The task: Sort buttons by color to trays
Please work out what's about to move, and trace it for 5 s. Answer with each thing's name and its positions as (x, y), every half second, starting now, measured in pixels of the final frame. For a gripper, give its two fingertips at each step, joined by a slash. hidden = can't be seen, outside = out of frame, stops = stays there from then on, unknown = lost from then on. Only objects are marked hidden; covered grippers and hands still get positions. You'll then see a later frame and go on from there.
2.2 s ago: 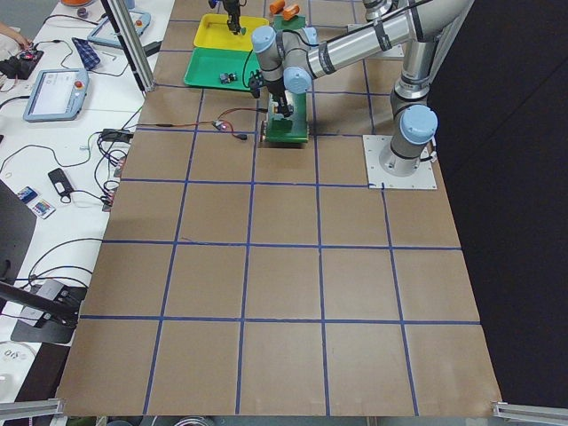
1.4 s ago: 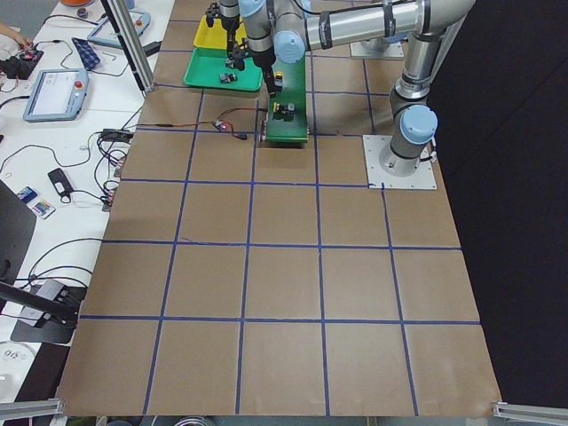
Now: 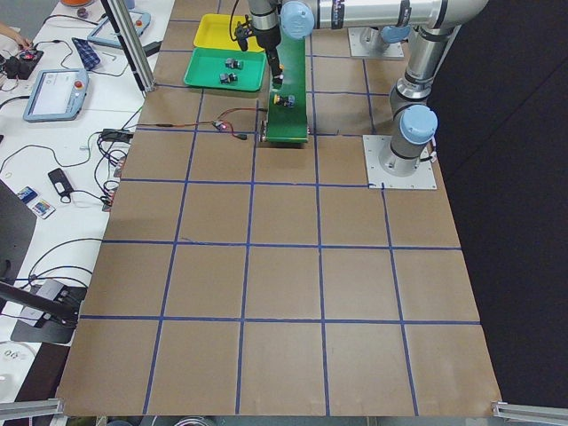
yellow push button: (279, 73) (279, 70) (279, 68) (279, 65) (280, 63) hidden hidden hidden hidden hidden (246, 31)
yellow push button: (284, 100) (284, 98) (284, 95) (284, 92) (284, 89) (284, 86) (285, 84) (285, 81) (285, 79) (285, 76) (285, 74)
robot's left gripper: (278, 83)/(273, 66) (273, 79)/(268, 62) (273, 75)/(271, 57) stops
robot's right gripper: (268, 35)/(282, 27) (270, 53)/(285, 45) (271, 56)/(287, 49) (272, 59)/(289, 52) (269, 63)/(286, 58) (271, 67)/(288, 61) (274, 60)/(281, 57) (260, 37)/(266, 33) (245, 20)/(249, 15) (243, 27)/(246, 21) (244, 31)/(249, 19)

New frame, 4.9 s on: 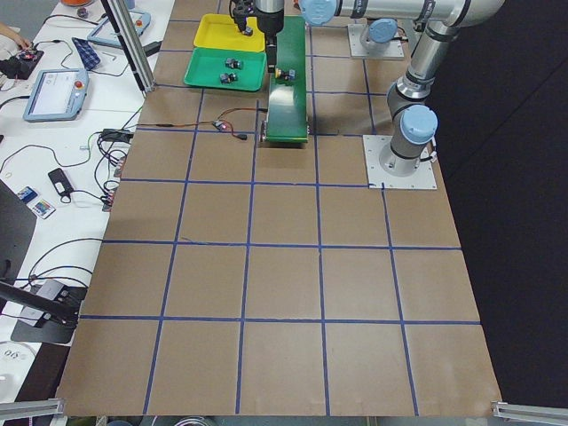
yellow push button: (285, 75) (285, 71) (285, 69) (286, 68) (286, 68) (285, 65) (283, 61) (266, 48) (242, 33) (237, 37) (233, 40)
robot's right gripper: (242, 30)/(248, 18) (260, 36)/(261, 23) (277, 53)/(275, 41) (286, 70)/(284, 58) (287, 71)/(285, 60) (289, 72)/(288, 60) (288, 69)/(287, 65) (266, 51)/(266, 46) (238, 39)/(239, 35) (235, 33)/(239, 26) outside

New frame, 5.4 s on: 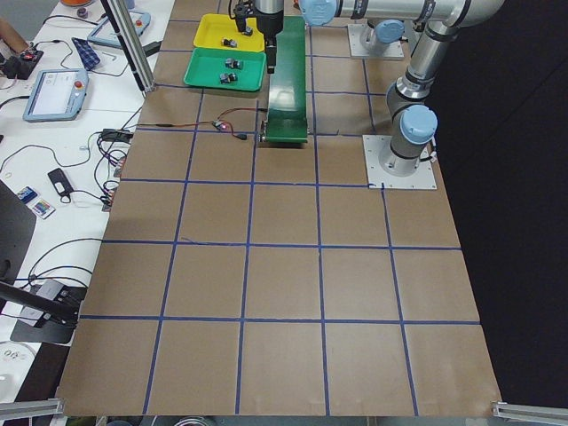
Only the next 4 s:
robot's right gripper: outside (286, 0)/outside outside outside outside outside outside outside (298, 3)/outside

